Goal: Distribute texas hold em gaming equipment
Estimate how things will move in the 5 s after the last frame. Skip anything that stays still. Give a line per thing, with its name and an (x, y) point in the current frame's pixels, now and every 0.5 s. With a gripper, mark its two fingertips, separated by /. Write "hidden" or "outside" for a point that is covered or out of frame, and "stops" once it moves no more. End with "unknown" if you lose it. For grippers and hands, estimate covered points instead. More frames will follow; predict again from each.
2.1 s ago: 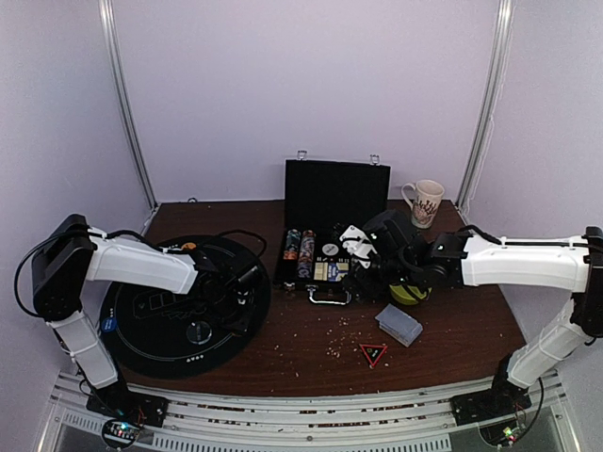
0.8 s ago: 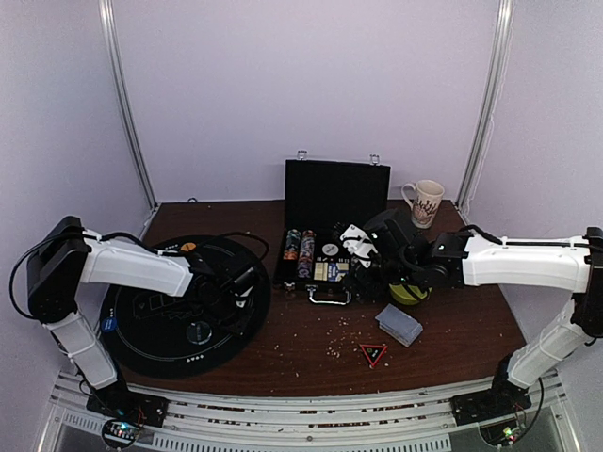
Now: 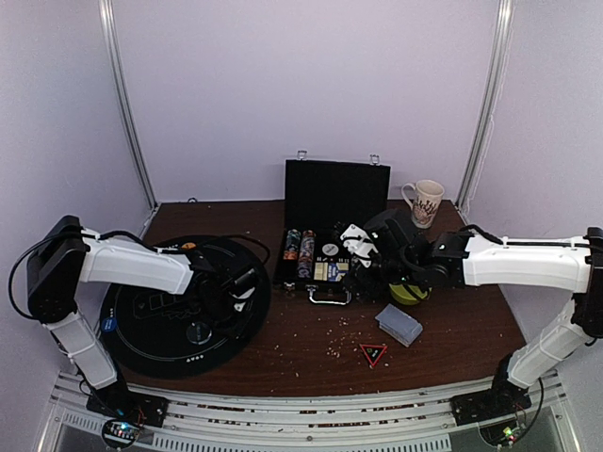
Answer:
green poker chip stack: hidden hidden hidden (137, 315) (128, 317) (128, 317) (122, 315) (115, 305) (115, 310) (119, 317) (122, 318)
left gripper: (224, 332)/(239, 335) (220, 330)/(235, 332) (166, 320)/(181, 319) (130, 317)/(144, 313) (122, 319)/(136, 315) (121, 319)/(135, 315) (115, 317)/(129, 314) (108, 307)/(123, 303) (107, 313)/(122, 308) (111, 319)/(126, 315) (114, 320)/(130, 315)
right gripper: (347, 285)/(364, 297) (347, 282)/(364, 294) (350, 275)/(367, 288) (356, 270)/(372, 285) (361, 268)/(376, 283) stops

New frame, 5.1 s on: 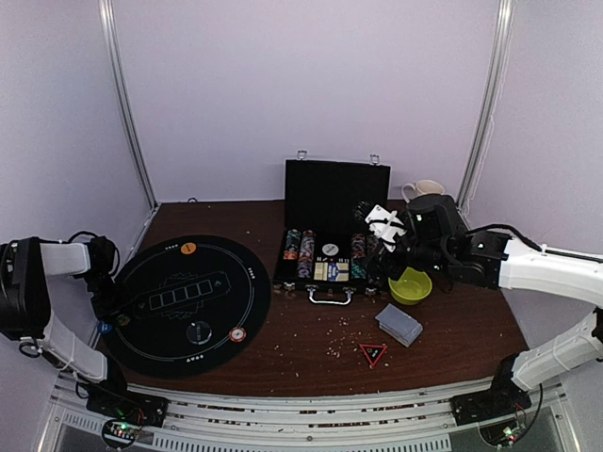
left gripper: (114, 320)/(131, 315) (136, 289)/(149, 283) (157, 258)/(168, 250) (197, 255)/(211, 243) (233, 326)/(258, 319) (226, 339)/(251, 332) (227, 337)/(249, 332) (228, 336)/(247, 331) stops
right gripper: (364, 268)/(379, 283) (365, 265)/(380, 280) (366, 261)/(381, 276) (367, 258)/(382, 273) stops

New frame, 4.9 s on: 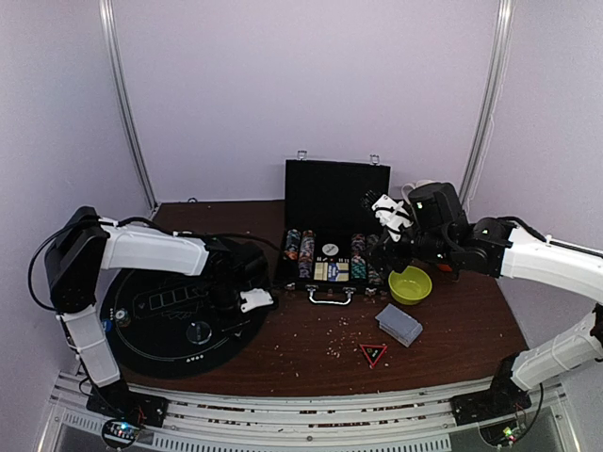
red and white poker chips: (237, 334) (226, 312) (163, 295) (126, 302) (117, 308) (121, 314) stops
left gripper: (229, 336)/(246, 331) (217, 314)/(234, 309) (155, 297)/(170, 293) (119, 303)/(134, 299) (110, 309)/(125, 305) (113, 315)/(128, 311) (112, 284)/(128, 279) (135, 253)/(150, 247) (187, 228)/(199, 220) (211, 223)/(224, 213) (217, 230)/(232, 220)
right gripper: (369, 257)/(384, 272) (369, 258)/(384, 273) (371, 260)/(387, 276) (374, 254)/(391, 274) (374, 252)/(393, 274) (373, 250)/(394, 275) (374, 251)/(394, 274) (357, 254)/(376, 274) (319, 259)/(336, 273) (311, 259)/(325, 269) (348, 259)/(362, 264)

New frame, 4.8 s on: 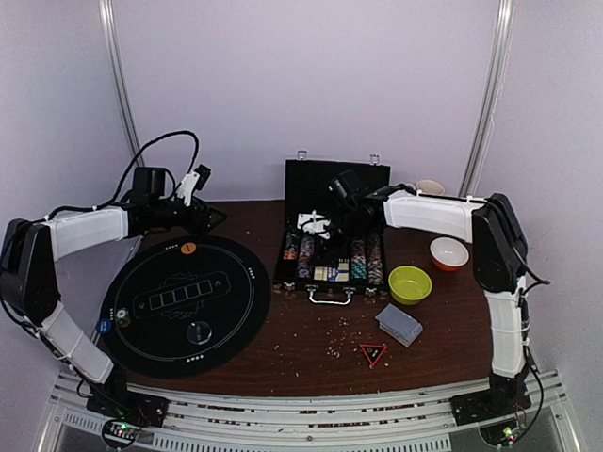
teal poker chip stack: (358, 270) (358, 270) (358, 270) (358, 270) (358, 270) hidden hidden hidden (348, 249) (310, 241) (290, 254)
left gripper: (213, 227)/(227, 217) (218, 233)/(233, 223) (218, 240)/(234, 230) (218, 242)/(233, 233) (218, 244)/(233, 234) (218, 245)/(233, 237) (217, 246)/(232, 237) (216, 245)/(231, 236) (219, 240)/(233, 231) (260, 273)/(272, 262) (284, 278)/(289, 253)
right gripper: (318, 257)/(332, 266) (357, 262)/(370, 267) (360, 271)/(373, 275) (359, 272)/(370, 278) (357, 270)/(365, 280) (356, 267)/(361, 280) (356, 266)/(359, 279) (355, 263)/(359, 276) (346, 244)/(352, 256) (306, 235)/(313, 248) (287, 247)/(294, 261)

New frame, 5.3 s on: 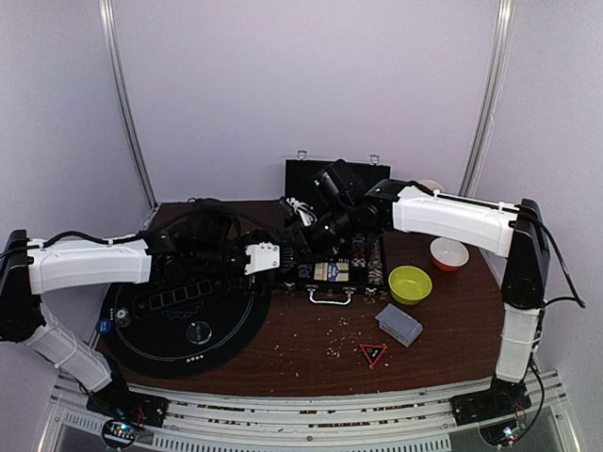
teal poker chip stack: (287, 256) (276, 263) (275, 261) (275, 260) (275, 259) (274, 262) (269, 266) (261, 264) (240, 252) (219, 240) (208, 234)
left gripper: (289, 275)/(293, 253) (279, 272)/(285, 253) (277, 269)/(284, 252) (276, 268)/(283, 252) (276, 268)/(283, 253) (272, 269)/(280, 255) (266, 272)/(276, 260) (257, 271)/(269, 259) (236, 259)/(247, 249) (214, 247)/(226, 239) (202, 244)/(214, 238)
right gripper: (285, 249)/(291, 263) (277, 250)/(284, 264) (275, 250)/(282, 264) (275, 249)/(281, 263) (274, 249)/(281, 263) (273, 248)/(282, 265) (274, 247)/(284, 264) (279, 239)/(289, 256) (297, 231)/(307, 243) (314, 223)/(326, 231) (325, 218)/(337, 225)

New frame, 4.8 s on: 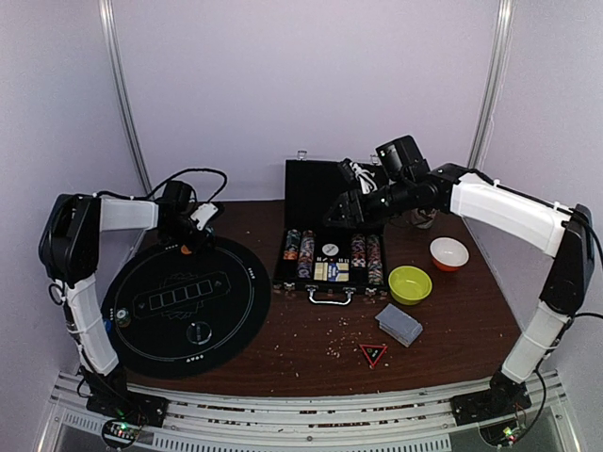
teal poker chip stack: (208, 234) hidden hidden hidden hidden hidden hidden hidden hidden (204, 248) (204, 248)
left gripper: (204, 241)/(215, 234) (200, 247)/(213, 242) (196, 252)/(211, 248) (196, 252)/(211, 249) (196, 252)/(211, 249) (196, 252)/(211, 249) (195, 252)/(212, 249) (196, 248)/(212, 243) (200, 236)/(213, 228) (201, 229)/(214, 217) (197, 229)/(214, 213)
right gripper: (323, 218)/(335, 225) (326, 217)/(339, 224) (327, 217)/(339, 224) (327, 217)/(339, 224) (328, 214)/(340, 221) (329, 211)/(341, 218) (329, 209)/(341, 216) (330, 204)/(343, 212) (332, 200)/(345, 209) (338, 213)/(352, 223) (352, 256)/(367, 265)

